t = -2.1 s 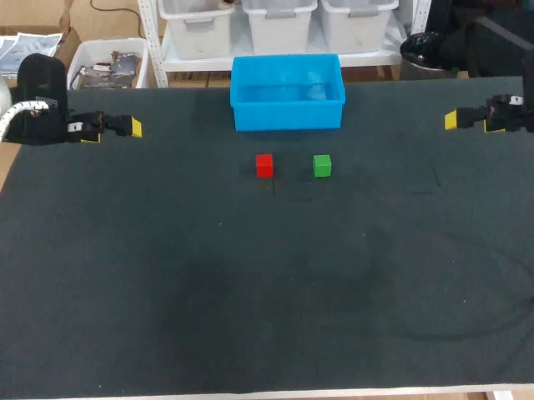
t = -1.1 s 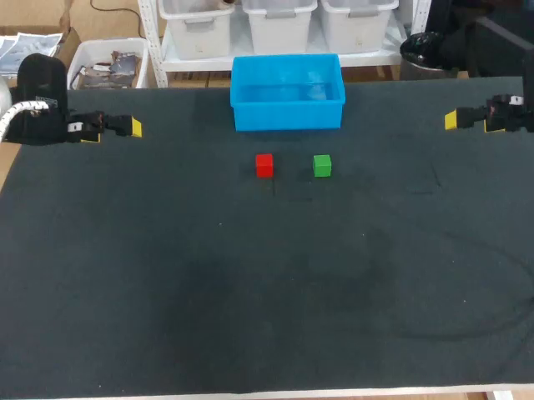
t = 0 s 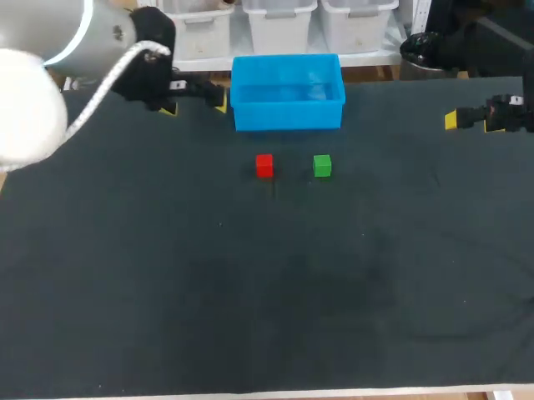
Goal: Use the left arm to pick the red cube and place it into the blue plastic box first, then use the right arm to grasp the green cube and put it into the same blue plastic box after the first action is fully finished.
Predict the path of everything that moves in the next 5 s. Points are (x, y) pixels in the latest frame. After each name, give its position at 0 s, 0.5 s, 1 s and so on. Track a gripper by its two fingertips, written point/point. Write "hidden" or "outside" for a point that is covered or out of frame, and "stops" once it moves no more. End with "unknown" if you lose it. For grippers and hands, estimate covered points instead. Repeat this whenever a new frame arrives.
left gripper: (225, 105)/(177, 111) (252, 128)/(199, 131) (265, 135)/(213, 138) (278, 142)/(226, 144) (287, 146)/(234, 148) (287, 147)/(235, 148) (288, 149)/(236, 152) (290, 155)/(239, 160) (291, 163)/(241, 166) (290, 169)/(243, 170) (286, 172)/(242, 174)

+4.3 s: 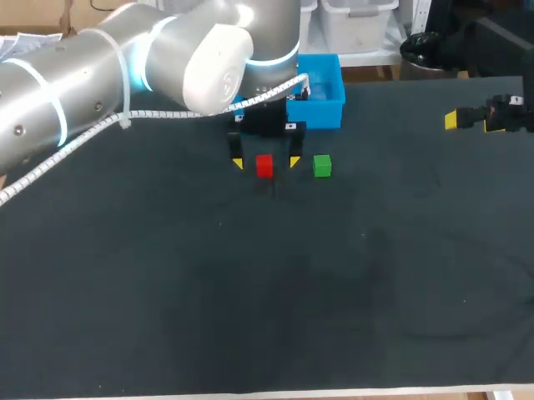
red cube: (264, 165) (264, 165) (264, 165) (264, 165) (267, 148) (274, 115) (270, 90) (263, 63) (267, 61) (268, 72) (284, 88)
left gripper: (291, 168)/(243, 169) (288, 170)/(242, 172) (284, 173)/(242, 176) (278, 175)/(247, 177) (277, 160)/(258, 161) (284, 129)/(265, 130) (282, 104)/(262, 105) (275, 75)/(256, 77) (279, 71)/(261, 74) (281, 80)/(263, 85) (294, 74)/(255, 84)

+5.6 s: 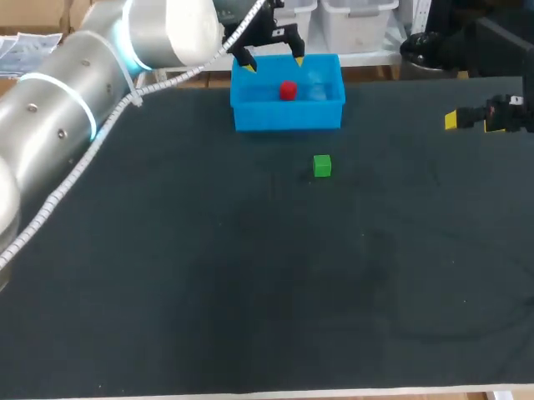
left gripper: (300, 66)/(255, 72) (292, 88)/(246, 90) (285, 106)/(238, 106) (283, 109)/(237, 108) (275, 106)/(233, 105) (259, 114)/(226, 109) (246, 126)/(219, 119) (238, 136)/(212, 128) (230, 139)/(204, 131) stops
right gripper: (446, 123)/(485, 127) (446, 123)/(485, 127) (446, 123)/(485, 127) (446, 123)/(485, 127) (446, 123)/(485, 127) (446, 123)/(485, 127) (446, 123)/(485, 127) (446, 123)/(485, 127) (446, 123)/(485, 127) (445, 123)/(484, 127) (434, 121)/(474, 125)

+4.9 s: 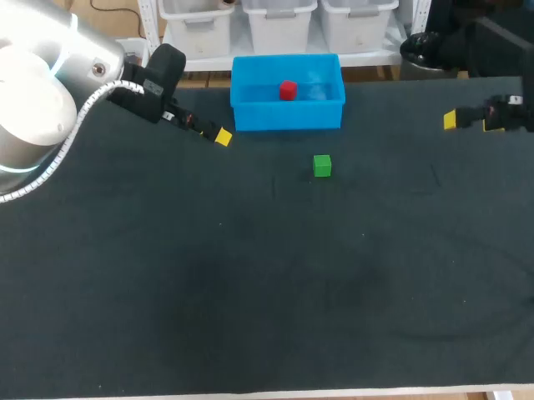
right gripper: (444, 123)/(483, 127) (392, 117)/(435, 119) (341, 112)/(387, 111) (290, 107)/(340, 103) (292, 116)/(343, 113) (292, 118)/(344, 116) (293, 125)/(345, 122) (297, 137)/(348, 132) (299, 151)/(348, 145) (300, 165)/(348, 158) (299, 170)/(346, 164)

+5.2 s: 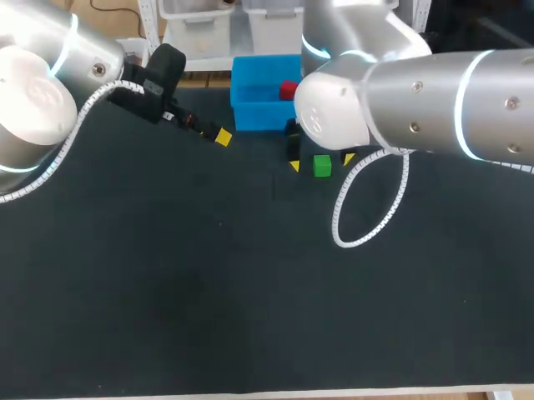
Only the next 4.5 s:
green cube: (322, 166) (322, 166) (323, 152) (325, 138) (326, 124) (323, 98) (320, 75) (318, 70) (321, 71) (314, 91)
right gripper: (298, 172)/(345, 165) (300, 176)/(340, 171) (306, 162)/(339, 157) (312, 148)/(337, 143) (317, 134)/(335, 129) (313, 108)/(332, 102) (310, 86)/(328, 79) (308, 80)/(326, 73) (310, 79)/(329, 74) (305, 78)/(338, 73)

